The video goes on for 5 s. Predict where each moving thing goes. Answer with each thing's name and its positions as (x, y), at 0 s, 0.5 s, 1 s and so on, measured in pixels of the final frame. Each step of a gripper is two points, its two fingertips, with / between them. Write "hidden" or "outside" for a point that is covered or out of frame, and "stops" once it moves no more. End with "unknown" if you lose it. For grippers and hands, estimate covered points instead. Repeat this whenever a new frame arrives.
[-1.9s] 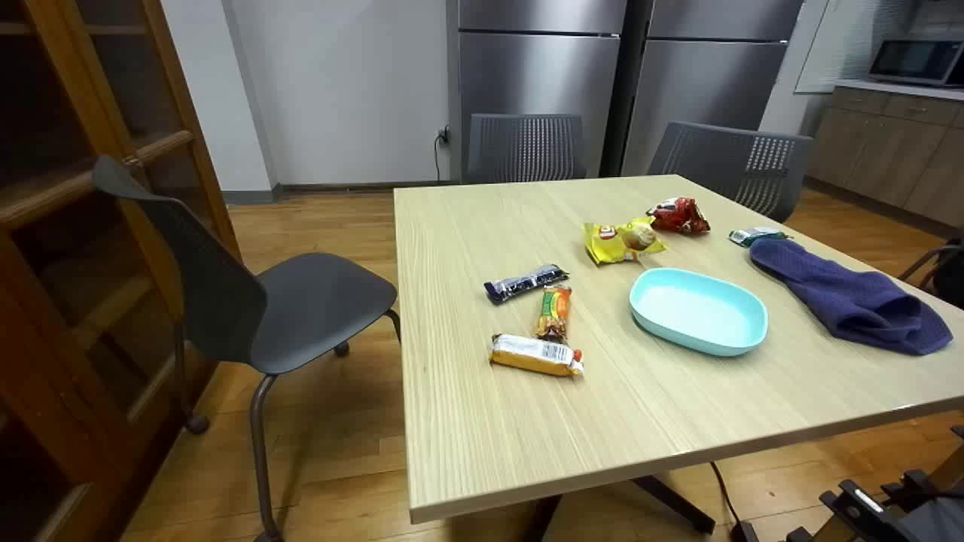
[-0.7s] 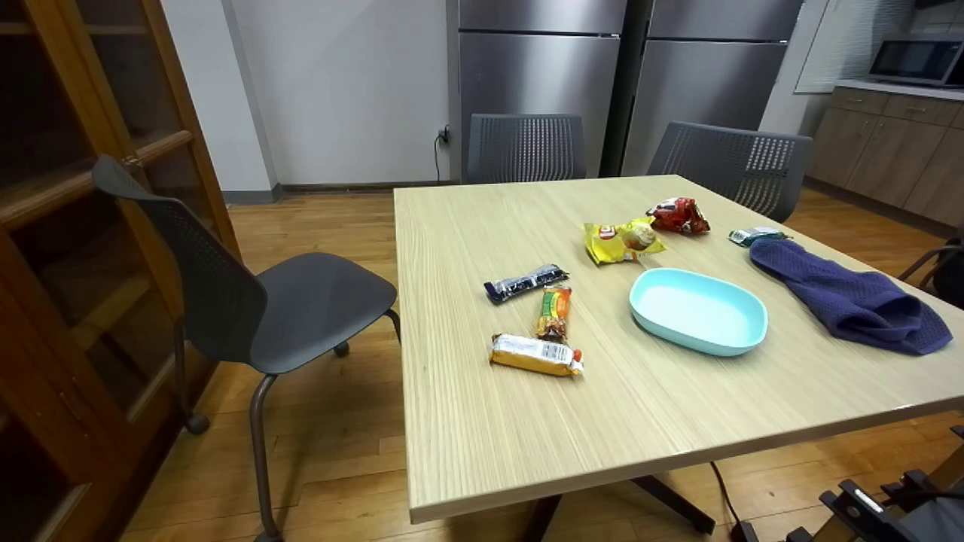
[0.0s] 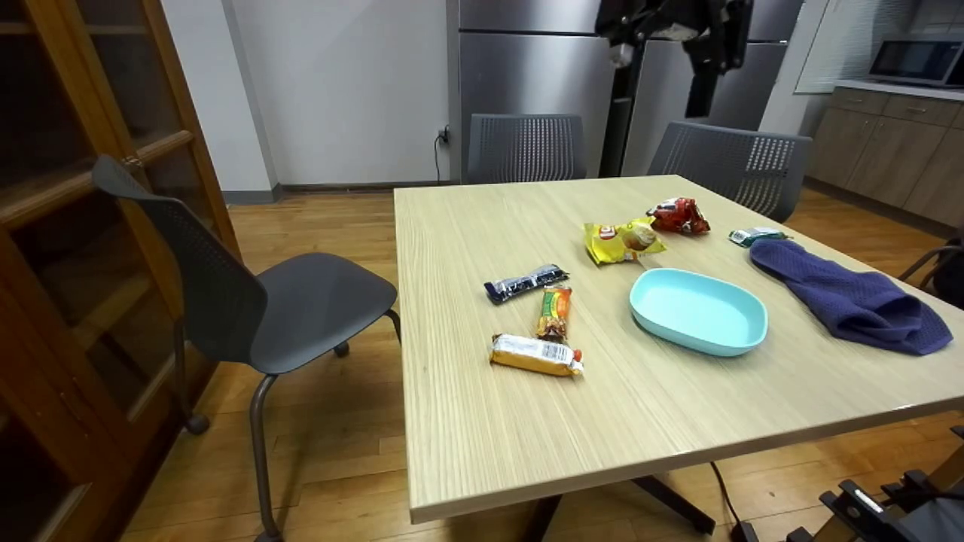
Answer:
gripper: (693, 116)/(628, 100) (634, 175)/(578, 177) (633, 184)/(578, 192) (631, 195)/(580, 210) (571, 238)/(533, 269) (536, 272)/(509, 307) (527, 315)/(503, 356) (542, 341)/(520, 384) (546, 335)/(524, 375) (553, 328)/(530, 366) (552, 328)/(530, 365)

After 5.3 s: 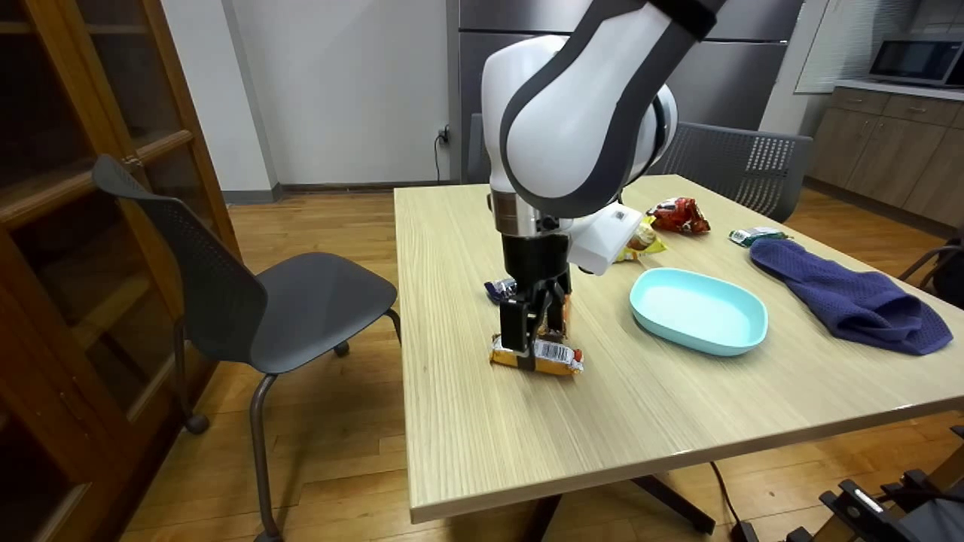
yellow and white snack bar: (536, 355) (536, 356) (536, 359) (535, 356) (549, 335) (601, 297) (653, 289) (696, 288) (701, 309) (697, 322) (697, 322)
gripper: (552, 328)/(530, 366) (554, 344)/(532, 383) (550, 357)/(538, 380) (549, 359)/(539, 378) (555, 338)/(545, 356) (617, 292)/(611, 308) (685, 276)/(682, 289) (706, 290)/(704, 303) (714, 308)/(713, 323) (708, 286)/(707, 317) (671, 277)/(664, 306)

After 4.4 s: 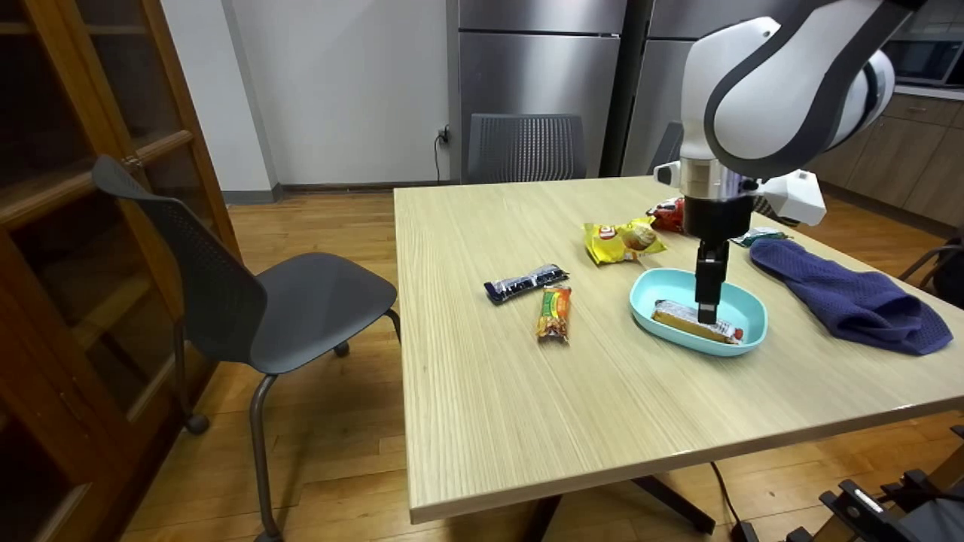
gripper: (710, 293)/(709, 321) (681, 276)/(676, 305) (618, 277)/(595, 295) (604, 276)/(578, 293) (596, 277)/(565, 289) (567, 280)/(527, 280) (569, 296)/(522, 294) (579, 303)/(529, 298) (583, 313)/(533, 308) (584, 313)/(533, 310) (584, 305)/(534, 300)

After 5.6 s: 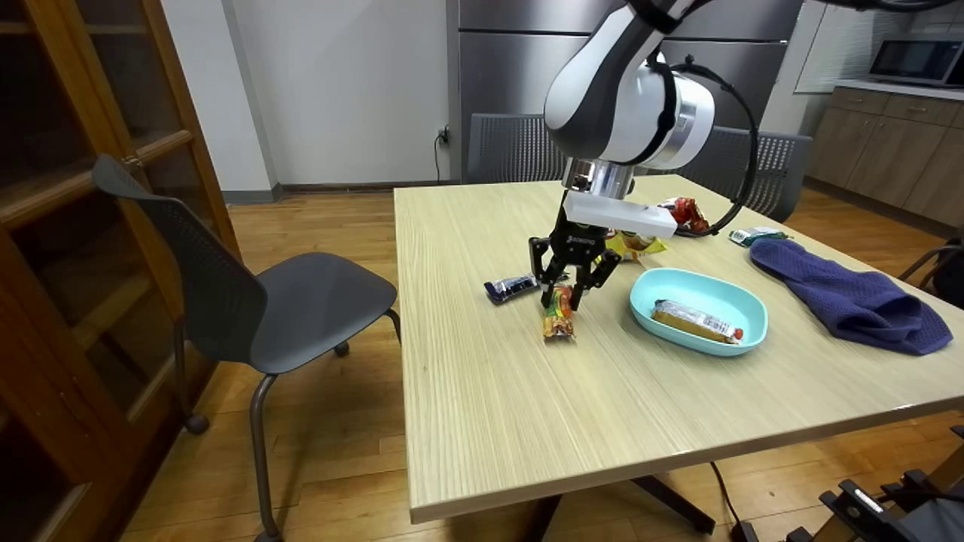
gripper: (572, 307)/(547, 305) (566, 301)/(549, 300) (565, 289)/(564, 289) (575, 293)/(562, 292) (589, 290)/(547, 289) (593, 286)/(544, 290) (580, 288)/(532, 292) (575, 290)/(528, 294) (574, 292)/(527, 296) (574, 297)/(527, 302) (568, 303)/(531, 307)

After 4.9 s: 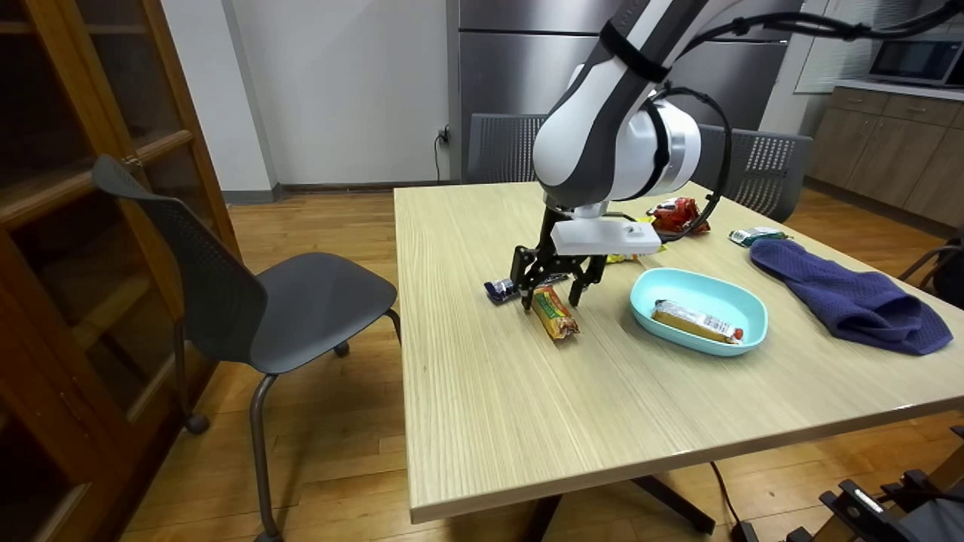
orange and green granola bar: (553, 313) (557, 311) (551, 309) (574, 293) (623, 280) (693, 274) (726, 283) (724, 288) (722, 294) (715, 310) (715, 310)
gripper: (571, 301)/(527, 306) (561, 302)/(539, 304) (555, 300)/(532, 303) (567, 285)/(543, 287) (618, 274)/(596, 277) (687, 266)/(670, 273) (712, 276)/(703, 287) (700, 280)/(696, 292) (699, 285)/(697, 300) (701, 269)/(696, 296) (685, 258)/(673, 282)

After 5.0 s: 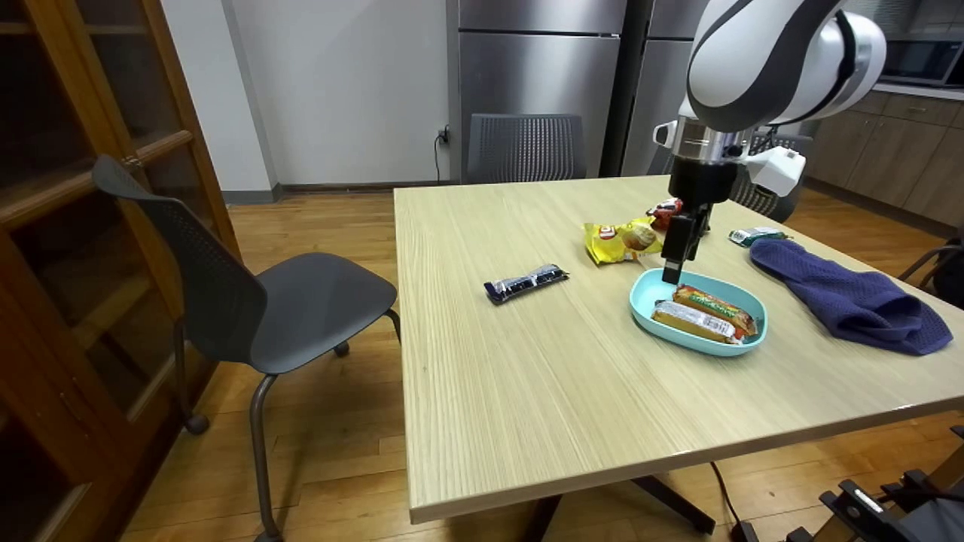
gripper: (685, 258)/(673, 282) (673, 256)/(658, 278) (673, 257)/(659, 279) (673, 257)/(659, 279) (673, 257)/(659, 279) (630, 234)/(620, 259) (579, 220)/(573, 247) (534, 238)/(541, 269) (521, 254)/(538, 283) (519, 262)/(542, 289) (519, 271)/(540, 294)

